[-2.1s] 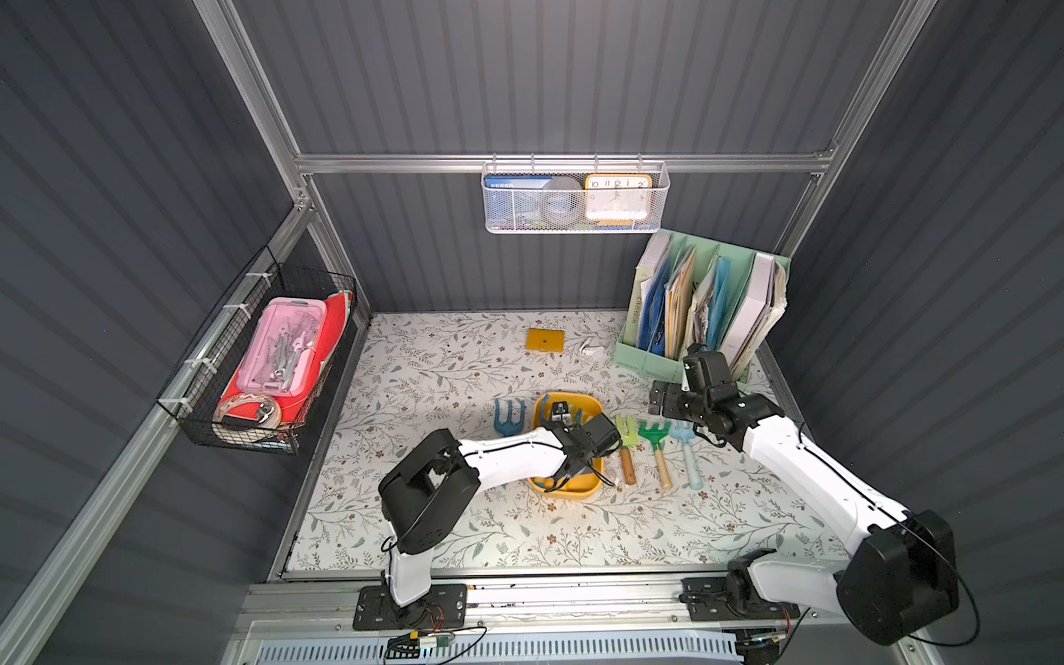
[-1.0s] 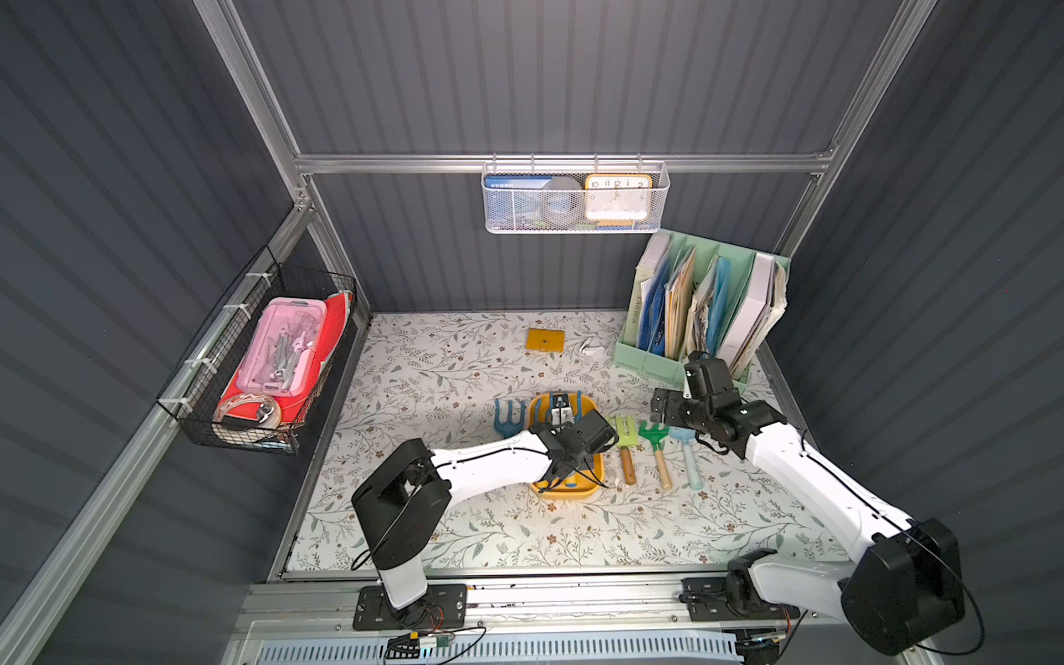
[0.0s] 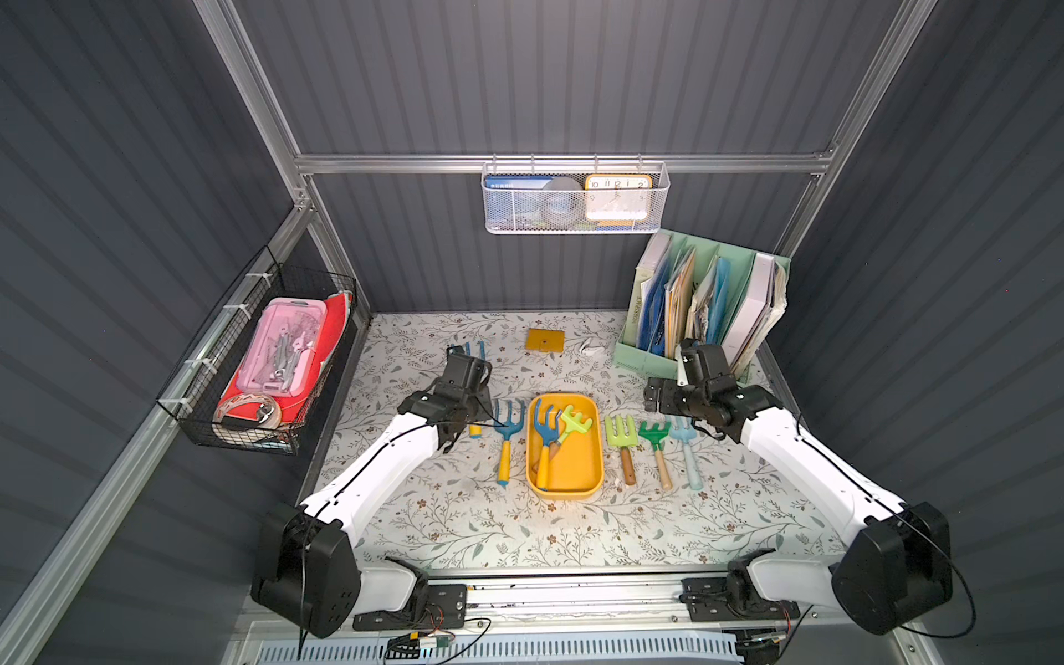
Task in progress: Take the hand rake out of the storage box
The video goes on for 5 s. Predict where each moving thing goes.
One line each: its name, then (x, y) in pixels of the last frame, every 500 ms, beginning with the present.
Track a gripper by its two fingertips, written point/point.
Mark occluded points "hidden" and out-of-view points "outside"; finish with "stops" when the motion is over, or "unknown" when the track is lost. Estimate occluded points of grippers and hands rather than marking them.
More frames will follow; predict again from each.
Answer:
blue hand rake with yellow handle: (477, 391) (470, 407) (477, 425) (477, 432) (476, 438) (469, 439) stops
robot's left gripper: (469, 401)/(477, 400) (466, 421)/(474, 419) (472, 438)/(480, 436) (471, 450)/(479, 448) (467, 449)/(479, 446) (457, 452)/(474, 448) (456, 447)/(474, 442) (506, 406)/(526, 403) (554, 447)/(573, 446) (542, 460)/(561, 458) (542, 466)/(558, 465)

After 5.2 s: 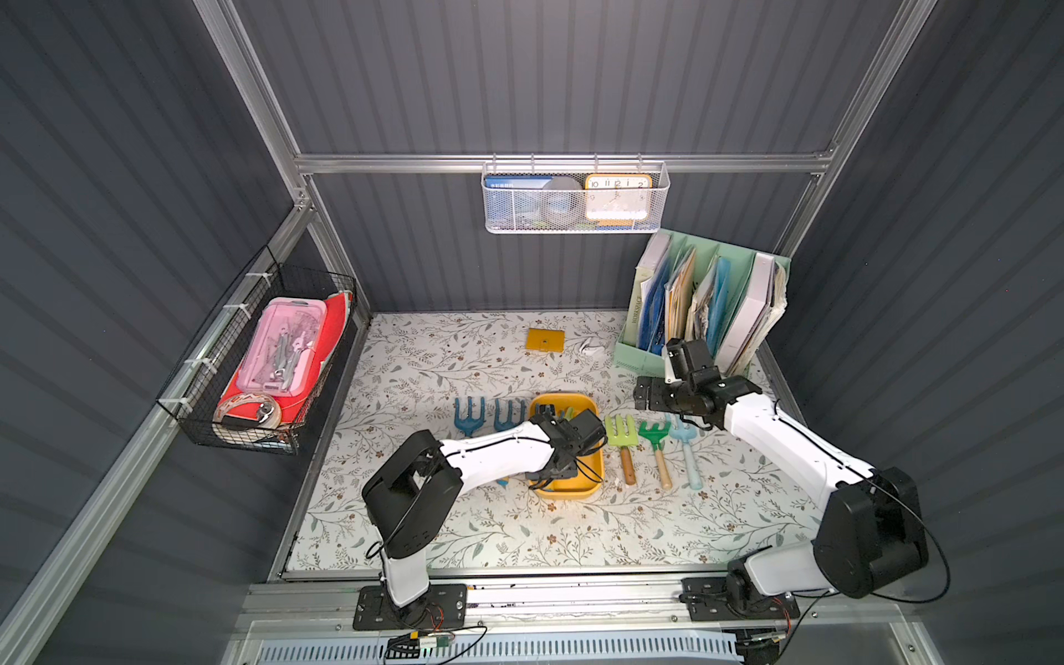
blue hand rake with yellow handle: (545, 444) (545, 443) (532, 418) (473, 395) (439, 398) (437, 410) (436, 420) stops
robot's left gripper: (540, 465)/(555, 464) (541, 460)/(551, 459) (539, 431)/(548, 431) (462, 397)/(471, 395) (429, 409)/(438, 408) (430, 420)/(438, 419) (430, 431)/(439, 430) (430, 434)/(439, 434) (425, 434)/(440, 434) (429, 418)/(442, 417) (432, 419)/(439, 419)
robot's right gripper: (634, 394)/(673, 396) (634, 394)/(673, 396) (634, 394)/(672, 397) (633, 395)/(670, 397) (618, 391)/(654, 392) (613, 387)/(650, 387) stops

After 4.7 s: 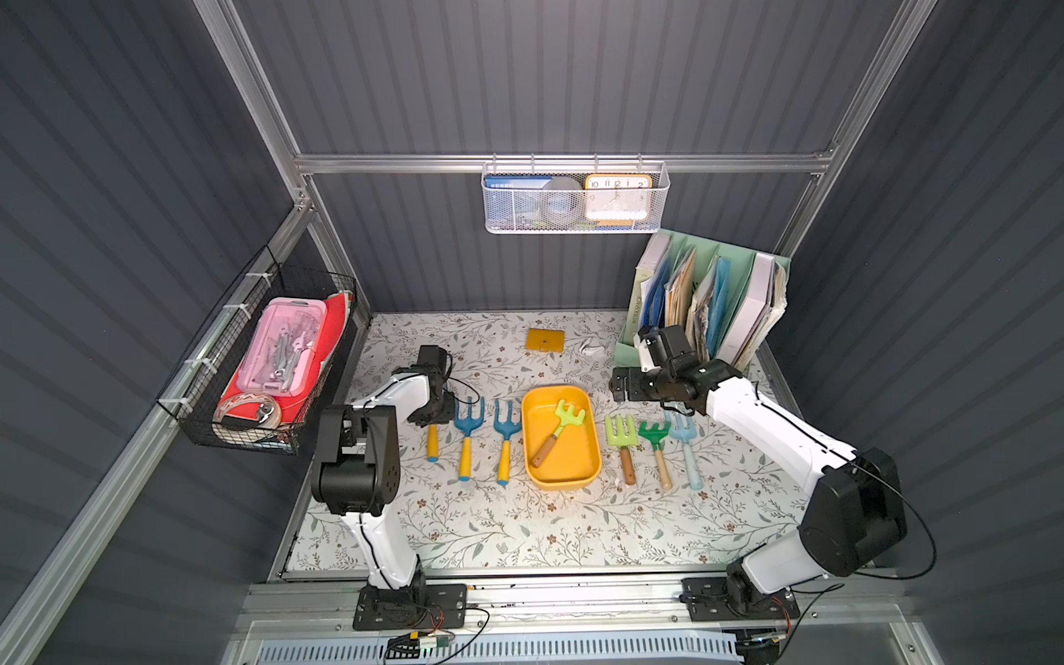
robot's left gripper: (430, 418)/(441, 418) (431, 420)/(436, 420) (430, 428)/(435, 428) (436, 429)/(443, 430) (434, 422)/(449, 423) (436, 407)/(448, 407) (437, 414)/(447, 414) (433, 414)/(444, 414) (444, 365)/(459, 363) (533, 400)/(549, 402) (550, 427)/(565, 430)

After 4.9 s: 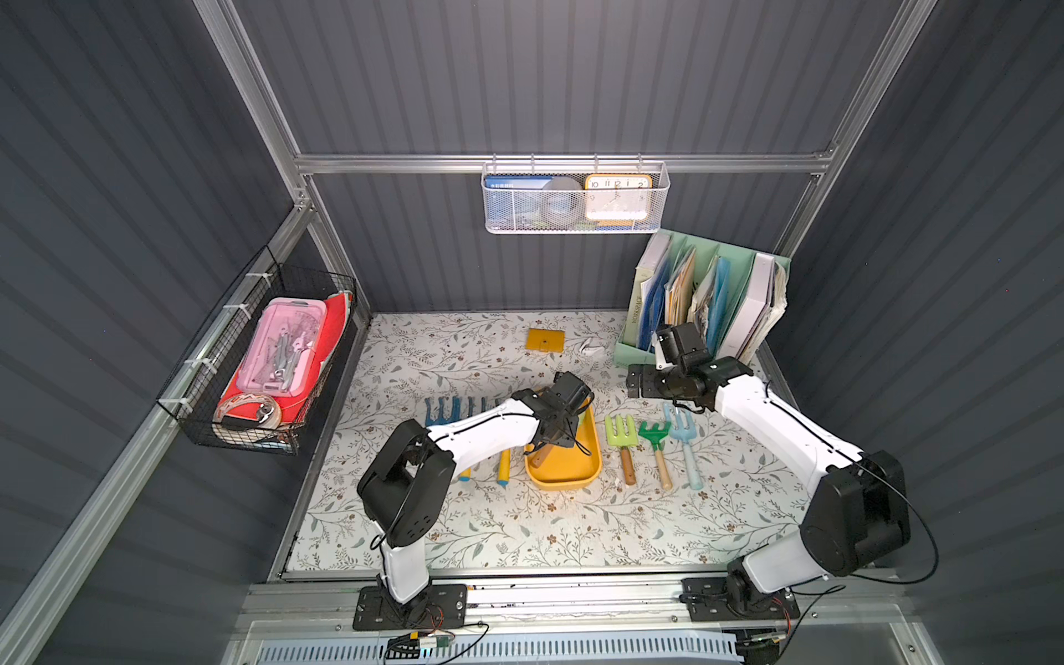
lime hand rake with wooden handle: (557, 434) (559, 433) (560, 432) (550, 428) (492, 416) (434, 403) (408, 418) (404, 429) (405, 437) stops
robot's left gripper: (550, 428)/(565, 431) (550, 434)/(565, 438) (556, 435)/(563, 437) (562, 422)/(569, 423) (548, 402)/(555, 403) (432, 395)/(440, 394) (395, 414)/(402, 414) (397, 425)/(404, 425) (400, 433)/(407, 433) stops
robot's right gripper: (627, 383)/(666, 383) (625, 384)/(664, 384) (624, 385)/(662, 385) (623, 386)/(661, 386) (623, 385)/(661, 386) (621, 385)/(659, 385) (611, 384)/(648, 383) stops

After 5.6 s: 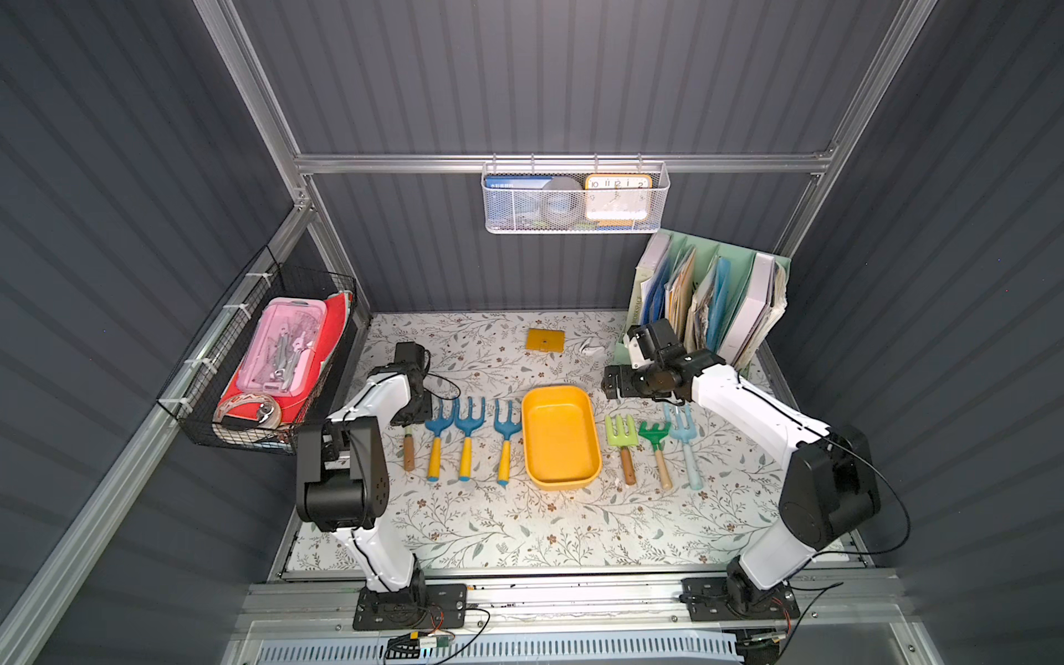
robot's left gripper: (404, 418)/(414, 417) (422, 426)/(433, 424) (416, 439)/(427, 437) (415, 441)/(426, 439) (417, 386)/(431, 383) (428, 364)/(443, 361) (414, 359)/(453, 352) (398, 377)/(438, 366) (390, 396)/(429, 383) stops
robot's right gripper: (602, 386)/(638, 384) (598, 389)/(634, 386) (589, 393)/(625, 388) (589, 393)/(625, 388) (593, 389)/(630, 384) (625, 375)/(664, 373) (650, 376)/(690, 376) (685, 378)/(727, 384) (686, 394)/(727, 399) stops

